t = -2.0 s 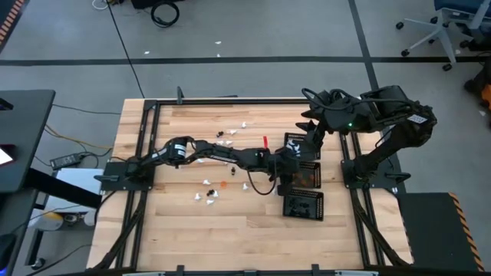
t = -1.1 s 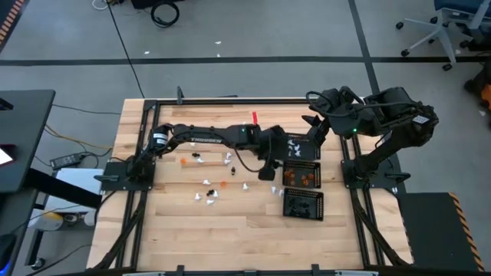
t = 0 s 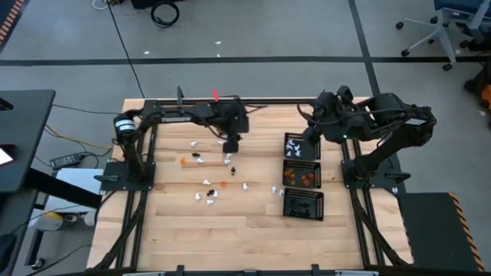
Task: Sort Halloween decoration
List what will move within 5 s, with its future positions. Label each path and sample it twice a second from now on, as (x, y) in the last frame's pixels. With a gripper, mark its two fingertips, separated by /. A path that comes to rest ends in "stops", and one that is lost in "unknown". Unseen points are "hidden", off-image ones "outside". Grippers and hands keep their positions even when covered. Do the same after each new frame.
robot's left gripper: (242, 133)/(241, 138) (234, 128)/(234, 136) (234, 129)/(234, 139) (233, 131)/(233, 136) (232, 132)/(232, 134) (236, 130)/(236, 131) (241, 134)/(241, 135) (262, 135)/(263, 137) (291, 137)/(291, 139) (293, 144)/(293, 146) (292, 140)/(293, 146)
robot's right gripper: (302, 113)/(309, 104) (297, 108)/(305, 100) (290, 112)/(297, 105) (289, 113)/(296, 105) (289, 113)/(296, 105) (289, 113)/(296, 105) (289, 113)/(296, 105) (288, 113)/(295, 104) (291, 107)/(298, 99) (294, 104)/(301, 96) (295, 103)/(303, 95)

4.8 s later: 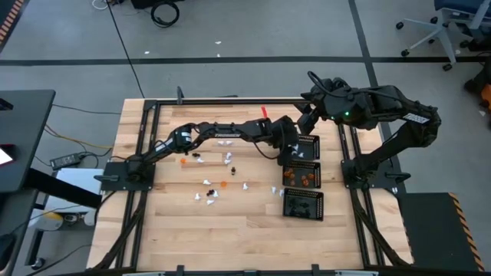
robot's left gripper: (295, 143)/(295, 149) (287, 132)/(287, 136) (245, 154)/(245, 157) (226, 158)/(227, 167) (226, 157)/(226, 165) (228, 158)/(229, 165) (229, 162)/(229, 164) (233, 161)/(233, 162) (252, 156)/(253, 157) (287, 143)/(287, 145) (293, 144)/(294, 147)
robot's right gripper: (294, 104)/(301, 96) (301, 102)/(308, 95) (295, 111)/(301, 104) (287, 118)/(292, 109) stops

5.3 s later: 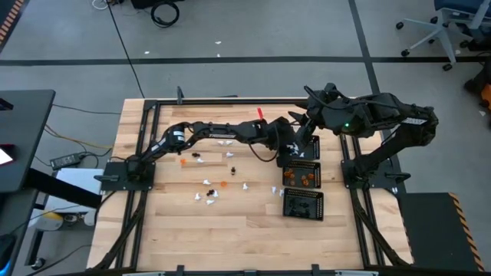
robot's left gripper: (293, 144)/(294, 150) (273, 148)/(273, 153) (217, 154)/(218, 156) (185, 159)/(188, 166) (180, 156)/(187, 161) (181, 159)/(187, 166) (183, 161)/(186, 165) (185, 162)/(186, 164) (199, 160)/(201, 162) (222, 159)/(223, 160) (256, 170)/(257, 171)

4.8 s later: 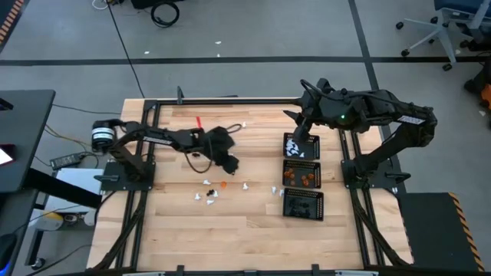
robot's left gripper: (237, 167)/(239, 168) (284, 171)/(286, 172) (296, 172)/(298, 174) (290, 172)/(293, 178) (289, 184)/(289, 192) (265, 190)/(263, 198) (229, 183)/(228, 191) (227, 178)/(228, 188) (223, 179)/(224, 189) (224, 185)/(224, 190) (225, 188)/(225, 189)
robot's right gripper: (284, 111)/(289, 102) (286, 120)/(290, 111) (287, 124)/(290, 115) (288, 124)/(292, 115) (293, 130)/(297, 121) (294, 129)/(298, 120) (293, 128)/(297, 118) stops

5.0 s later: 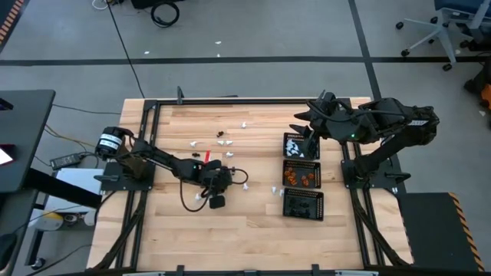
white ghost figure: (210, 202) hidden hidden hidden hidden hidden hidden hidden hidden (294, 143) (294, 143)
robot's left gripper: (225, 188)/(225, 189) (222, 187)/(222, 189) (209, 198)/(210, 203) (210, 199)/(211, 207) (210, 201)/(210, 205) (211, 203)/(211, 204) (222, 200)/(222, 202) (246, 172)/(247, 173) (284, 138)/(284, 140) (295, 142)/(296, 143) (294, 142)/(296, 148)
robot's right gripper: (290, 126)/(295, 117) (290, 126)/(295, 117) (290, 125)/(295, 117) (290, 125)/(294, 116) (290, 126)/(294, 117) (290, 126)/(294, 117) (290, 126)/(294, 117) (288, 124)/(292, 115) (291, 116)/(296, 107) (296, 111)/(301, 103) (297, 111)/(302, 102)

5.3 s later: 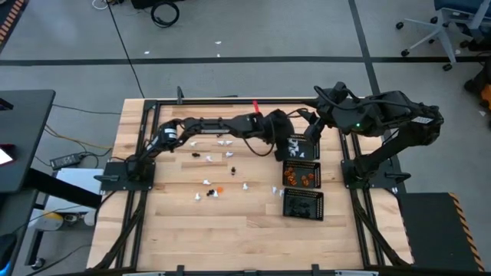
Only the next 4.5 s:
robot's left gripper: (290, 137)/(292, 144) (268, 148)/(268, 153) (254, 164)/(253, 167) (233, 175)/(233, 177) (234, 166)/(236, 175) (233, 167)/(236, 176) (233, 170)/(235, 174) (237, 171)/(237, 171) (241, 166)/(241, 167) (260, 171)/(260, 171)
robot's right gripper: (298, 111)/(303, 103) (298, 111)/(303, 103) (298, 111)/(303, 103) (297, 111)/(302, 103) (291, 118)/(296, 110) (286, 124)/(291, 115) (286, 124)/(291, 115) (286, 124)/(291, 116) (286, 124)/(291, 116) (291, 123)/(295, 114)

